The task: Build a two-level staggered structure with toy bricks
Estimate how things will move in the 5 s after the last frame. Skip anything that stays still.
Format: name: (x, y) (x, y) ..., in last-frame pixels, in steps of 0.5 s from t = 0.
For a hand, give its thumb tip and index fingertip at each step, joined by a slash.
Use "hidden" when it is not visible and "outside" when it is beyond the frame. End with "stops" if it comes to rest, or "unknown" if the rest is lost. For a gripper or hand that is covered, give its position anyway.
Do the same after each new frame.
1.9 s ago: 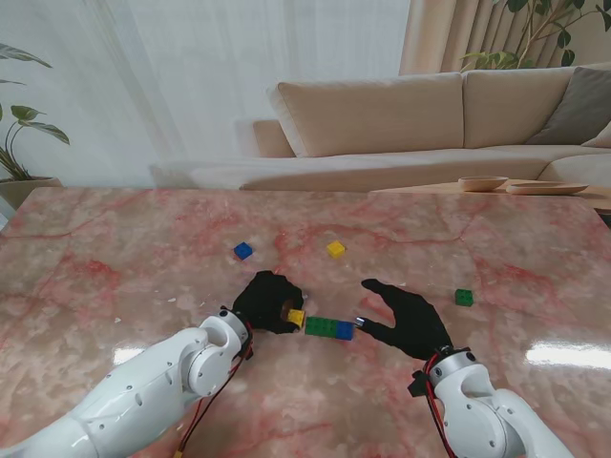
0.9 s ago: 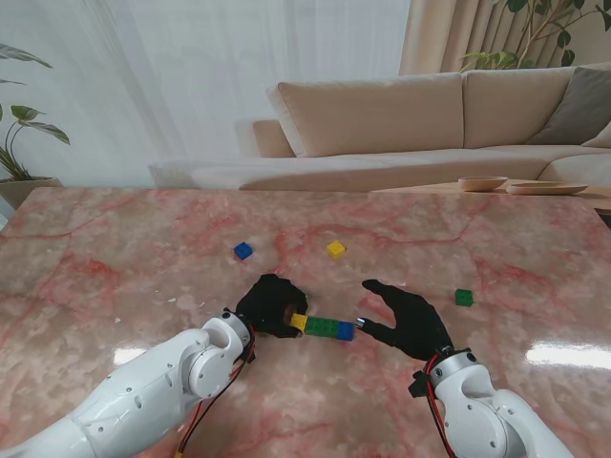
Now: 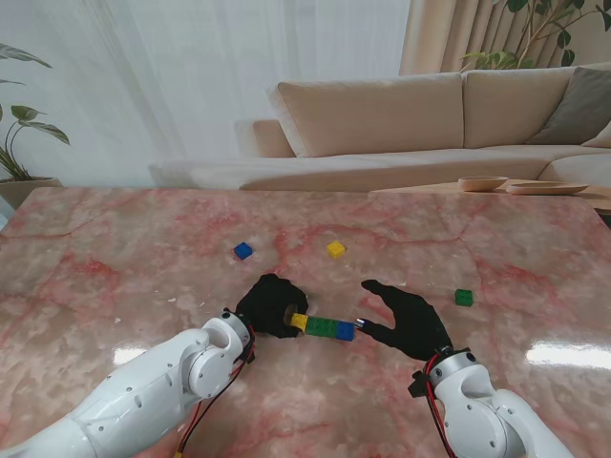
left robot hand: (300, 333)/(303, 310) (300, 333)/(303, 310) (300, 334)/(303, 311) (301, 334)/(304, 311) (298, 329)/(300, 297) (296, 324)/(297, 283) (293, 318)/(293, 268) (265, 287)/(267, 242) (241, 262)/(241, 223) (239, 261)/(231, 234) (244, 264)/(234, 244)

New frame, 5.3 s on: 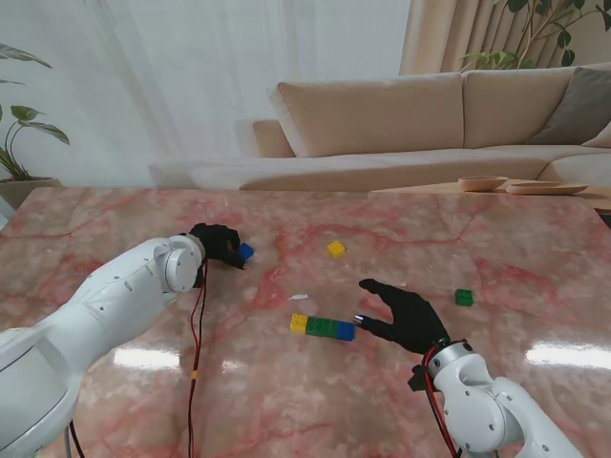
blue toy brick: (244, 252) (246, 253) (249, 255) (250, 257) (251, 258) (254, 260) (266, 268) (284, 286) (300, 303) (308, 311) (306, 317)
left robot hand: (245, 266)/(237, 248) (249, 265)/(242, 247) (251, 264)/(246, 247) (251, 265)/(251, 249) (253, 268)/(254, 250) (256, 270)/(257, 252) (267, 279)/(267, 258) (286, 297)/(287, 276) (301, 314)/(304, 293) (308, 323)/(311, 301) (305, 327)/(309, 306)

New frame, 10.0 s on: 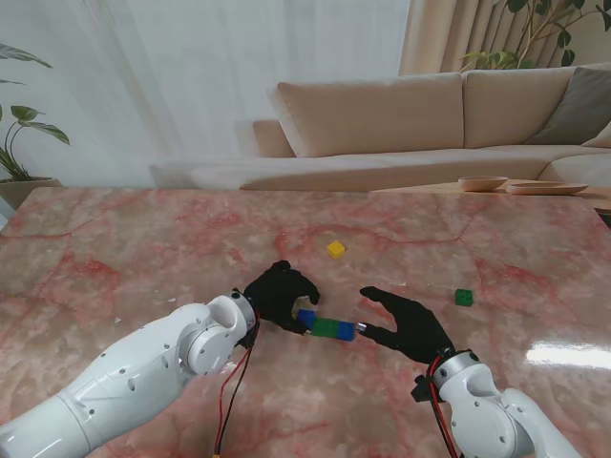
left robot hand: (309, 332)/(315, 302) (311, 309)/(311, 286) (307, 310)/(304, 300) (311, 316)/(308, 308) (310, 319)/(307, 312) (311, 321)/(309, 314) (311, 320)/(309, 314) (311, 320)/(309, 315) stops

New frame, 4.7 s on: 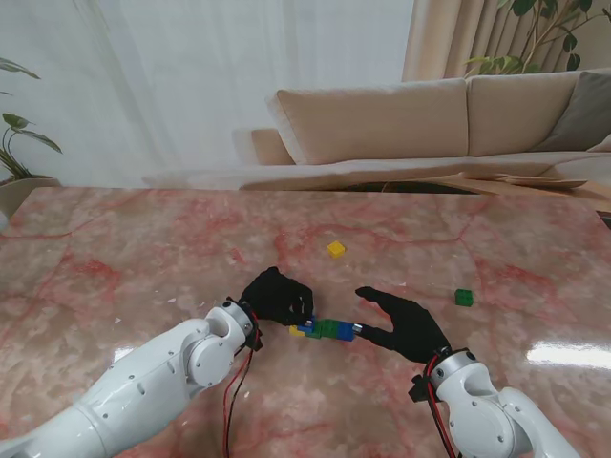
left robot hand: (310, 323)/(307, 318) (309, 324)/(306, 320) (308, 323)/(305, 318) (308, 320)/(308, 312) (306, 310)/(307, 300) (301, 309)/(303, 286) (294, 328)/(300, 285) (293, 346)/(299, 298) (299, 341)/(307, 296) (303, 339)/(311, 298) (305, 337)/(310, 305)
right robot hand: (353, 328)/(355, 291) (352, 327)/(354, 290) (352, 325)/(354, 288) (350, 324)/(353, 286) (349, 323)/(351, 285) (348, 322)/(351, 284) (348, 320)/(350, 282) (346, 317)/(347, 280) stops

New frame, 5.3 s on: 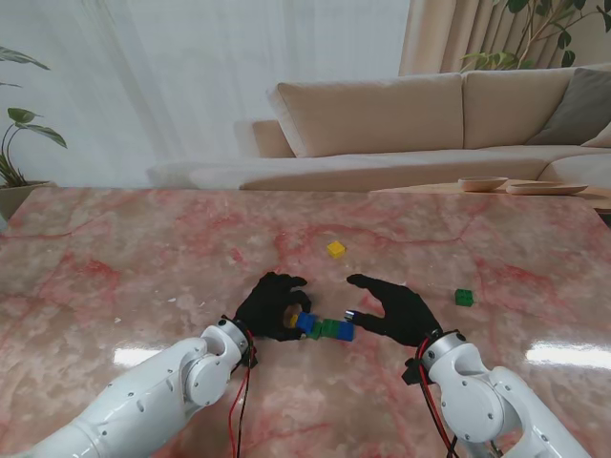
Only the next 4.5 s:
right robot hand: (345, 314)/(347, 279) (348, 312)/(351, 276) (349, 309)/(352, 274) (351, 296)/(355, 262) (352, 284)/(357, 252) (348, 272)/(355, 242) (343, 270)/(345, 235) (338, 271)/(333, 231) (337, 271)/(325, 236) (338, 277)/(327, 245)

